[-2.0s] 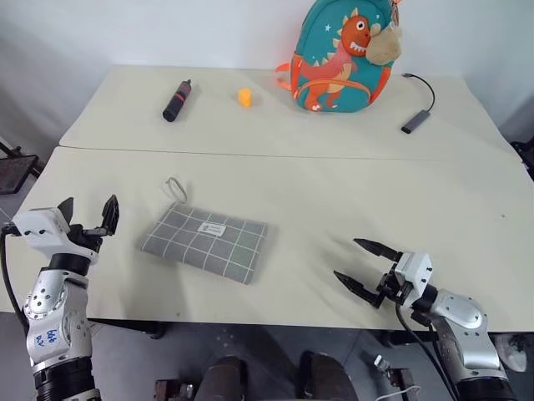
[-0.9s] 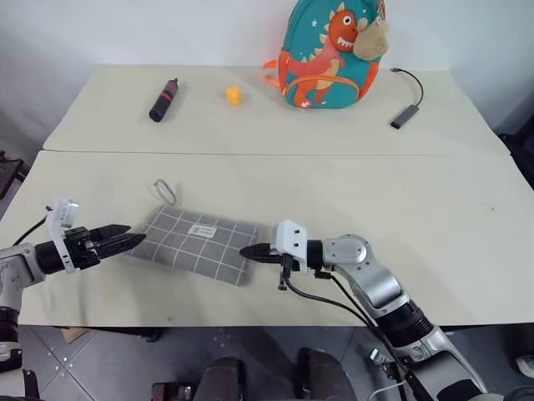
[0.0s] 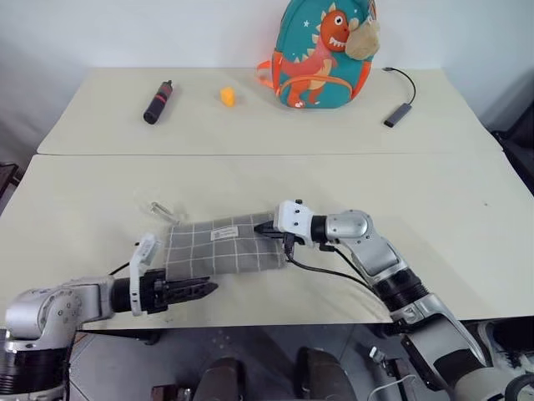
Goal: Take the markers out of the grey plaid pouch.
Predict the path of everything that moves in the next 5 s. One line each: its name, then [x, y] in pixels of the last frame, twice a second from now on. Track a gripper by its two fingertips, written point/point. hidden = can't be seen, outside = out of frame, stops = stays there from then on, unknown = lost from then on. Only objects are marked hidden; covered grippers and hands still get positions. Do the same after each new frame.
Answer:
grey plaid pouch: [225, 246] [231, 247] [233, 248] [234, 247] [237, 241] [244, 218] [273, 220] [302, 223] [307, 224] [308, 226] [311, 228]
left gripper: [210, 278]/[219, 286] [201, 278]/[207, 277] [185, 249]/[190, 246] [190, 247]/[195, 243] [198, 244]/[202, 241] [212, 227]/[215, 226] [243, 233]/[244, 235] [273, 239]/[274, 244] [279, 240]/[279, 246] [275, 237]/[276, 242] [271, 231]/[274, 235]
right gripper: [254, 228]/[257, 231] [249, 225]/[253, 228] [262, 234]/[266, 237] [267, 235]/[271, 238] [286, 236]/[289, 240] [313, 217]/[312, 229] [299, 220]/[298, 230] [285, 223]/[283, 231] [271, 221]/[271, 225] [279, 191]/[280, 193] [315, 156]/[316, 158]

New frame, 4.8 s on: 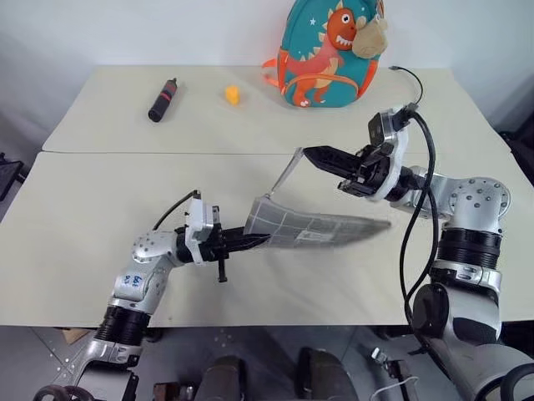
grey plaid pouch: [309, 228] [315, 228] [322, 229] [333, 230] [342, 234] [339, 237] [336, 232] [333, 227] [330, 223] [325, 221] [335, 219]
left gripper: [269, 231]/[272, 236] [274, 229]/[278, 234] [280, 228]/[284, 232] [290, 230]/[292, 236] [302, 238]/[301, 244] [302, 241]/[301, 246] [298, 237]/[298, 241] [294, 232]/[294, 237] [290, 230]/[292, 235] [288, 228]/[290, 234] [291, 225]/[294, 231]
right gripper: [303, 150]/[304, 152] [334, 166]/[335, 168] [365, 182]/[366, 184] [369, 199]/[371, 202] [336, 222]/[337, 228] [311, 241]/[311, 248] [302, 233]/[307, 258] [292, 224]/[302, 267] [283, 222]/[291, 257] [274, 225]/[276, 233] [279, 214]/[280, 221]

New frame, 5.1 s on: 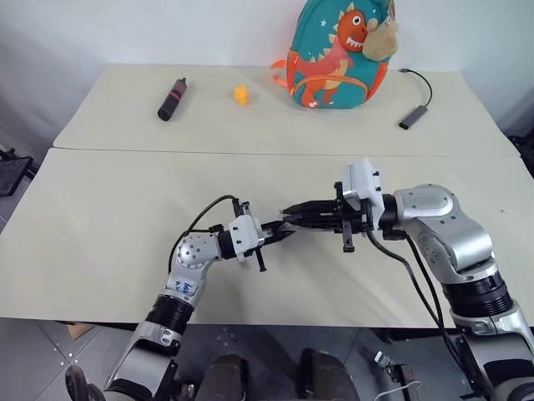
grey plaid pouch: [338, 219] [334, 221] [330, 219] [324, 218] [325, 218] [340, 215] [332, 225] [332, 230] [331, 244] [329, 248] [327, 241]
left gripper: [292, 224]/[295, 231] [289, 230]/[292, 237] [286, 232]/[289, 238] [288, 233]/[290, 238] [290, 232]/[292, 237] [295, 221]/[297, 226] [285, 235]/[288, 241] [289, 245]/[289, 251] [298, 248]/[296, 253] [301, 249]/[299, 253] [295, 243]/[294, 248]
right gripper: [281, 211]/[282, 219] [299, 216]/[299, 227] [302, 204]/[304, 228] [278, 213]/[280, 239] [271, 221]/[273, 231] [280, 203]/[280, 207] [305, 213]/[308, 223] [317, 210]/[320, 219] [306, 243]/[308, 255] [297, 255]/[296, 266] [291, 247]/[290, 253]

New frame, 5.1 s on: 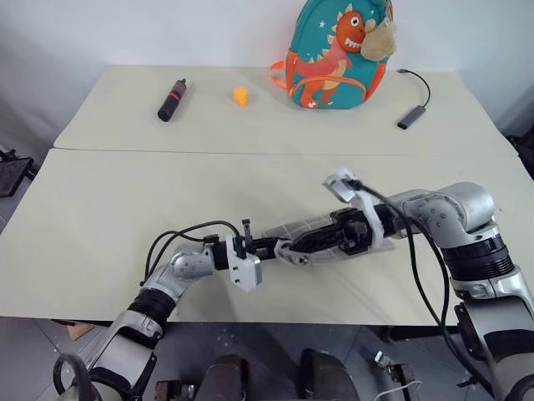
grey plaid pouch: [326, 239] [321, 232] [321, 241] [311, 238] [298, 228] [297, 229] [300, 234] [313, 230] [332, 232] stops
left gripper: [294, 241]/[293, 246] [280, 238]/[282, 244] [278, 242]/[281, 245] [271, 241]/[275, 243] [263, 234]/[267, 236] [257, 237]/[261, 238] [257, 241]/[261, 243] [268, 237]/[273, 239] [285, 238]/[289, 241] stops
right gripper: [290, 245]/[290, 249] [307, 205]/[308, 208] [324, 184]/[326, 186] [328, 188]/[329, 191] [333, 198]/[333, 201] [377, 200]/[377, 203] [393, 200]/[390, 207] [445, 227]/[436, 240] [410, 189]/[409, 195] [345, 207]/[347, 211] [331, 217]/[333, 225]

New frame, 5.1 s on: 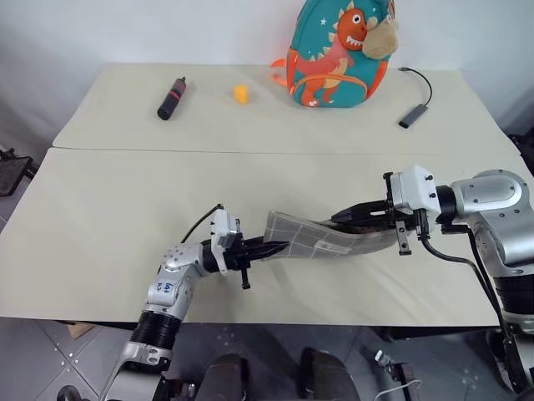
grey plaid pouch: [331, 236] [332, 237] [330, 243] [328, 247] [325, 251] [327, 248] [328, 246] [325, 245] stops
left gripper: [286, 241]/[290, 243] [287, 241]/[291, 243] [288, 243]/[292, 247] [288, 247]/[293, 250] stops
right gripper: [330, 218]/[333, 226] [331, 226]/[334, 232] [327, 237]/[331, 245] [317, 241]/[322, 249] [307, 244]/[312, 254] [321, 240]/[325, 251] [337, 234]/[339, 246] [309, 243]/[312, 252] [303, 243]/[307, 252] [314, 242]/[316, 249] [310, 243]/[312, 249]

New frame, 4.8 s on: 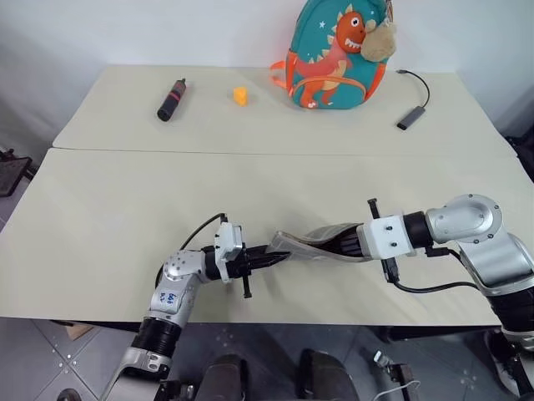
grey plaid pouch: [325, 243] [321, 243] [318, 239] [323, 236] [326, 236] [328, 238] [341, 249] stops
green marker: hidden hidden hidden hidden [338, 244] [351, 201] [438, 223] [457, 237] [457, 238] hidden hidden
right gripper: [315, 242]/[317, 248] [302, 243]/[305, 251] [296, 242]/[299, 249] [309, 238]/[311, 244] [324, 237]/[326, 246] [347, 190]/[345, 205] [436, 213]/[427, 221] [470, 209]/[450, 225] [404, 231]/[397, 241] [351, 246]/[353, 251] [333, 242]/[334, 247]

